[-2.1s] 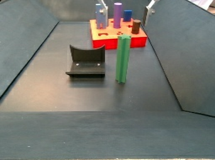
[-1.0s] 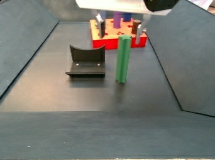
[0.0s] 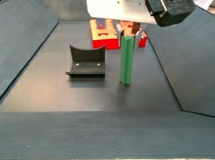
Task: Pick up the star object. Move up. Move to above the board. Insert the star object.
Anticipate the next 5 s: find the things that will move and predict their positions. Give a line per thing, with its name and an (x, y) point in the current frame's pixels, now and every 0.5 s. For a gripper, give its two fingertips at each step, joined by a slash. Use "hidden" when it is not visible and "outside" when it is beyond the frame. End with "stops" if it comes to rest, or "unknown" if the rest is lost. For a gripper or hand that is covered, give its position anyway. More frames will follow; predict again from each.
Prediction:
green star peg: (127, 60) (128, 61) (127, 53) (130, 35) (132, 19) (129, 10) (124, 5) hidden hidden hidden hidden
gripper: (122, 45)/(135, 47) (123, 46)/(136, 48) (121, 40)/(135, 42) (124, 16)/(141, 18) outside outside outside outside outside outside outside

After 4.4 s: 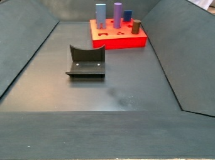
green star peg: hidden hidden hidden (128, 4) (128, 7) (129, 9) (129, 11) (130, 12) (131, 13) (131, 14) (132, 15)
gripper: outside outside outside outside outside outside outside outside outside (127, 2)/(135, 3) (129, 8)/(137, 8)

